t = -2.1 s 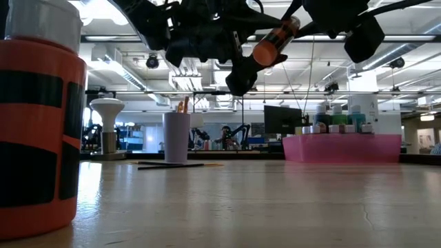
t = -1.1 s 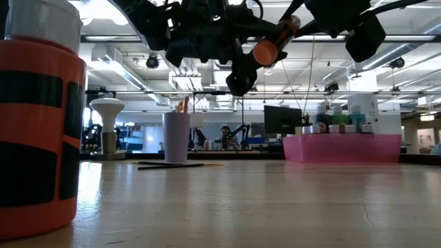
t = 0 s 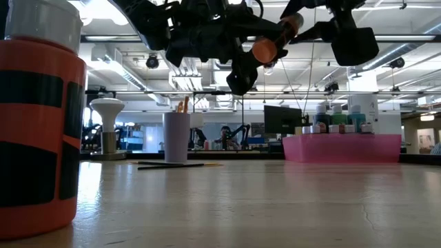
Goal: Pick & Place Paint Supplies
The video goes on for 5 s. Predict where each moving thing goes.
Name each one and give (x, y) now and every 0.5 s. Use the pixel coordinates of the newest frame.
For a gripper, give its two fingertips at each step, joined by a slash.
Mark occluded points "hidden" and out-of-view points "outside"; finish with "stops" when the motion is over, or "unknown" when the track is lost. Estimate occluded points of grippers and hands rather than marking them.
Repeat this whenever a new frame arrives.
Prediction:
small orange paint bottle: (277, 39) (277, 39) (279, 46) (281, 46) (283, 29) (287, 6) (288, 7) (288, 8) stops
robot's left gripper: (285, 53)/(283, 31) (285, 54)/(283, 32) (284, 57)/(282, 36) (285, 69)/(288, 58) (288, 33)/(293, 24) (294, 18)/(299, 9) (295, 18)/(300, 9) (295, 18)/(300, 10) (295, 18)/(300, 9) (295, 18)/(300, 10) (294, 25)/(300, 17)
robot's right gripper: (291, 42)/(283, 21) (301, 47)/(287, 20) (341, 52)/(332, 38) outside/(338, 9) outside outside outside outside outside outside outside

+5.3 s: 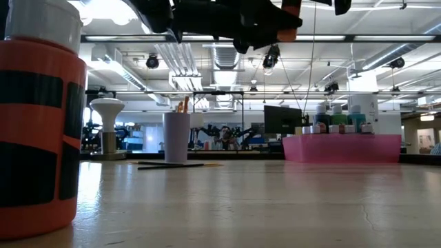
small orange paint bottle: (290, 13) (312, 50) (335, 83) (356, 109) (369, 126) (370, 133) (369, 139) stops
robot's left gripper: (291, 36)/(300, 24) (255, 45)/(269, 38) (234, 68)/(249, 59) (232, 70)/(247, 62) (233, 66)/(249, 57) stops
robot's right gripper: outside (311, 37)/(316, 38) (326, 70)/(333, 70) (351, 96)/(360, 96) (363, 110)/(372, 109) (365, 113)/(374, 112) (362, 125)/(371, 124) (360, 128)/(371, 127) (356, 126)/(374, 124) (350, 116)/(367, 112) (338, 76)/(350, 72)

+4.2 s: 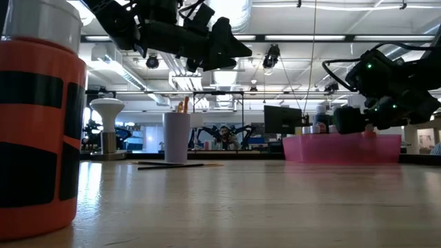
robot's left gripper: (235, 62)/(250, 54) (235, 63)/(250, 54) (234, 65)/(250, 57) (232, 76)/(248, 70) (208, 94)/(223, 90) (193, 119)/(212, 115) (198, 139)/(218, 139) (206, 149)/(228, 150) (209, 162)/(230, 165) (211, 163)/(225, 165) (214, 164)/(222, 165)
robot's right gripper: (355, 126)/(374, 123) (348, 98)/(362, 93) (313, 62)/(321, 60) (281, 33)/(280, 35) (286, 65)/(286, 65) (284, 59)/(284, 59) stops

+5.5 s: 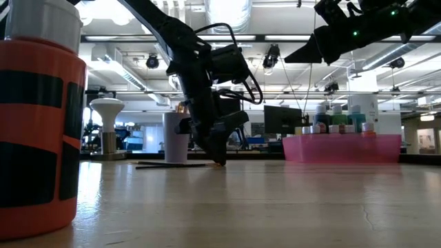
thin black paintbrush: (179, 166) (186, 150) (206, 110) (225, 75) (213, 68) (195, 68) (185, 77) (188, 97) (186, 113) (183, 124) (182, 126)
robot's left gripper: (218, 162)/(221, 163) (225, 149)/(226, 149) (235, 97)/(235, 97) (247, 53)/(247, 53) (228, 40)/(228, 40) (191, 34)/(191, 34) (188, 48)/(189, 48) (196, 70)/(196, 70) (195, 90)/(196, 90) (190, 98)/(191, 98) (191, 98)/(194, 98)
robot's right gripper: (284, 61)/(284, 61) (285, 61)/(285, 61) (286, 65)/(286, 65) (287, 69)/(287, 69) (288, 72)/(288, 72) (288, 71)/(288, 71) (287, 68)/(287, 68) (287, 70)/(287, 70) stops

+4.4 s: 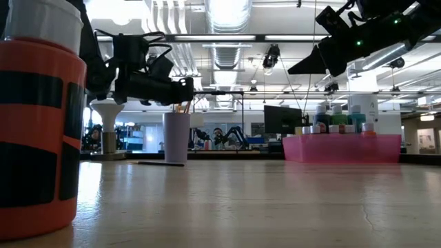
robot's left gripper: (190, 97)/(191, 97) (190, 100)/(192, 100) (190, 67)/(196, 66) (176, 55)/(178, 54) (124, 81)/(124, 80) (85, 76)/(84, 72) outside outside outside outside outside
robot's right gripper: (288, 72)/(288, 72) (288, 72)/(288, 72) (288, 72)/(288, 72) (288, 72)/(288, 72) (288, 72)/(288, 72) (288, 72)/(288, 72) (285, 62)/(285, 62) (283, 50)/(283, 50) (284, 54)/(284, 54) stops

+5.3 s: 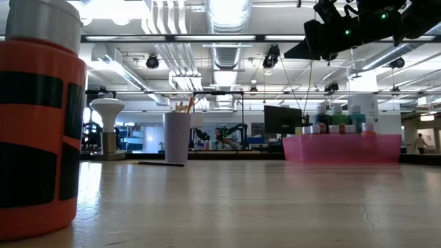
purple paint bottle: hidden hidden hidden (94, 47) (164, 51) (212, 55) (233, 59) (242, 61) stops
robot's left gripper: (3, 134)/outside (18, 133)/outside (25, 107)/(3, 108) (93, 55)/(86, 52) (180, 44)/(181, 38) (223, 74)/(227, 70) (243, 66)/(247, 63) stops
robot's right gripper: (284, 56)/(284, 56) (284, 58)/(284, 58) (285, 61)/(285, 61) (284, 61)/(284, 61) (279, 48)/(279, 48) (276, 40)/(276, 44) (264, 29)/(262, 40) (240, 33)/(238, 45) (230, 34)/(229, 46) (231, 39)/(230, 46) (231, 41)/(231, 47)

